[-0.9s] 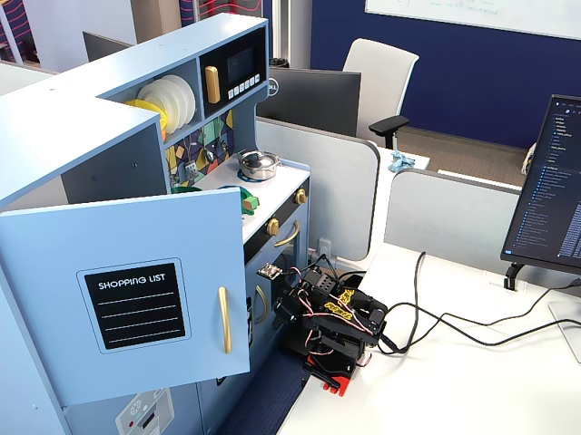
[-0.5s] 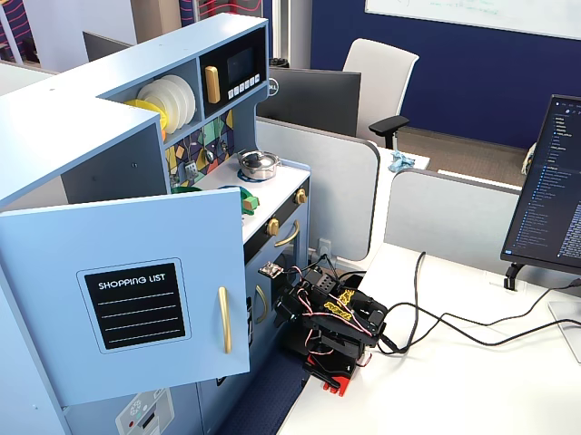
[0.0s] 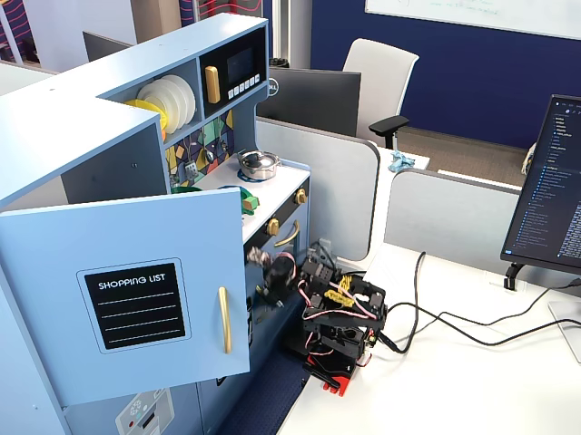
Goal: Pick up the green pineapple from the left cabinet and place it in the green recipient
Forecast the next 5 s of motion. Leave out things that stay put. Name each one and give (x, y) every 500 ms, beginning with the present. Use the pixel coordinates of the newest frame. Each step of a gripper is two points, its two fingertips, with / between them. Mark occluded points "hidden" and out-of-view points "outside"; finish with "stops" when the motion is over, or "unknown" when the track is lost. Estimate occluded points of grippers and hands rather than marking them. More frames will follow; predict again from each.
black robot gripper: (254, 318)/(259, 322) (234, 299)/(237, 305) (214, 279)/(215, 289) (210, 295)/(208, 313) (200, 306)/(199, 327) (188, 302)/(185, 323) (176, 298)/(173, 320) (166, 300)/(163, 315) (165, 299)/(162, 311) (180, 293)/(177, 305) (209, 257)/(206, 269)

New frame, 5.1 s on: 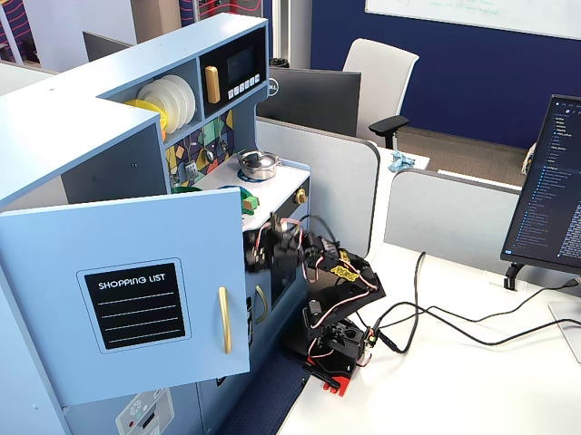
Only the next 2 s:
green toy pineapple: hidden (215, 190) (194, 184) hidden hidden
black robot gripper: (216, 248)/(212, 260) (218, 191)/(209, 200) (190, 186)/(181, 198) (196, 212)/(190, 226) (233, 272)/(235, 280)

